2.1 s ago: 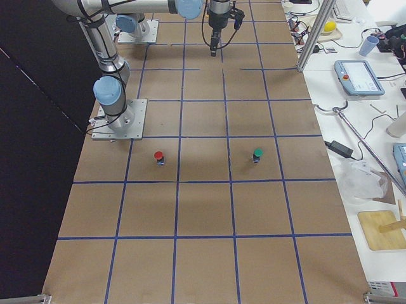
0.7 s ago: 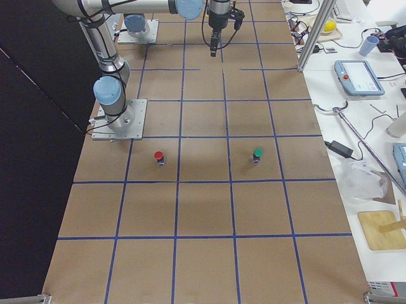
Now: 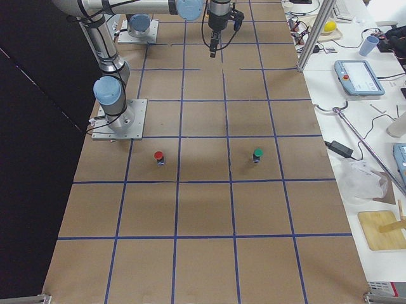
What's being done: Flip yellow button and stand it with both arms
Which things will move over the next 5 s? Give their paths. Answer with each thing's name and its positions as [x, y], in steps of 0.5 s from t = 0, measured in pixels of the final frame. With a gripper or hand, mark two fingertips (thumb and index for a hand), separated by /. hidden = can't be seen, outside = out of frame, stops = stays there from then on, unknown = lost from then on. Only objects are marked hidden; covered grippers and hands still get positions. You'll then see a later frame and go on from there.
robot's left gripper: outside outside [213, 2]/[215, 7] [210, 11]/[212, 17] [209, 10]/[210, 15] [210, 11]/[210, 14] [213, 14]/[213, 15] [214, 17]/[214, 16] [212, 14]/[212, 10] [211, 2]/outside outside
robot's right gripper: [216, 45]/[213, 57] [219, 45]/[216, 57] [206, 39]/[202, 52] [203, 41]/[198, 54] [205, 47]/[200, 60] [203, 50]/[197, 63] [206, 42]/[201, 55] [207, 38]/[204, 51] [210, 31]/[204, 44] [217, 22]/[202, 34] [222, 11]/[204, 20]

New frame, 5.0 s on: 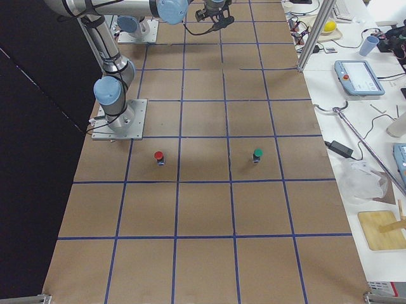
robot's left gripper: outside outside outside outside outside outside outside [208, 0]/outside [210, 1]/outside outside outside
robot's right gripper: [222, 10]/[204, 19] [223, 3]/[204, 11] outside/[206, 5] outside/[206, 5] outside/[204, 3] outside/[203, 3] outside/[205, 3] outside/[206, 2] [216, 3]/[208, 6] [214, 28]/[207, 33] [215, 56]/[211, 62]

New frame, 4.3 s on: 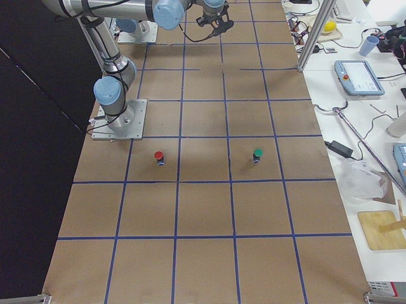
yellow push button: hidden hidden hidden [221, 89] [224, 102] [226, 116] [223, 125] [221, 133] [218, 139] [216, 144] [215, 148]
human hand: outside outside outside outside outside [398, 23]/[393, 20] [393, 24]/[386, 21] [390, 26]/[383, 21] [389, 27]/[382, 22] stops
robot's right gripper: [216, 19]/[208, 24] [213, 48]/[208, 54] [221, 69]/[218, 75] [227, 89]/[223, 95] [230, 102]/[227, 107] [232, 114]/[228, 119] [228, 124]/[224, 129] [227, 132]/[223, 137] [221, 140]/[216, 145] [220, 144]/[215, 149] [220, 146]/[216, 151]

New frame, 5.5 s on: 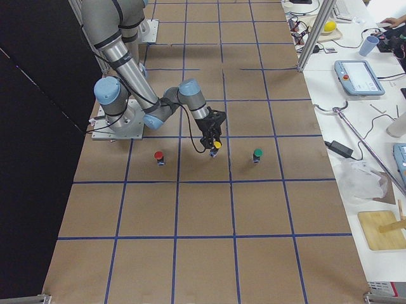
robot's right gripper: [220, 147]/[216, 152] [220, 148]/[216, 153] [220, 145]/[213, 155] [219, 143]/[210, 155] [220, 142]/[211, 154] [217, 133]/[208, 145] [219, 108]/[212, 120] [215, 69]/[212, 82] [206, 38]/[206, 51] [197, 42]/[196, 54] [198, 44]/[195, 57]

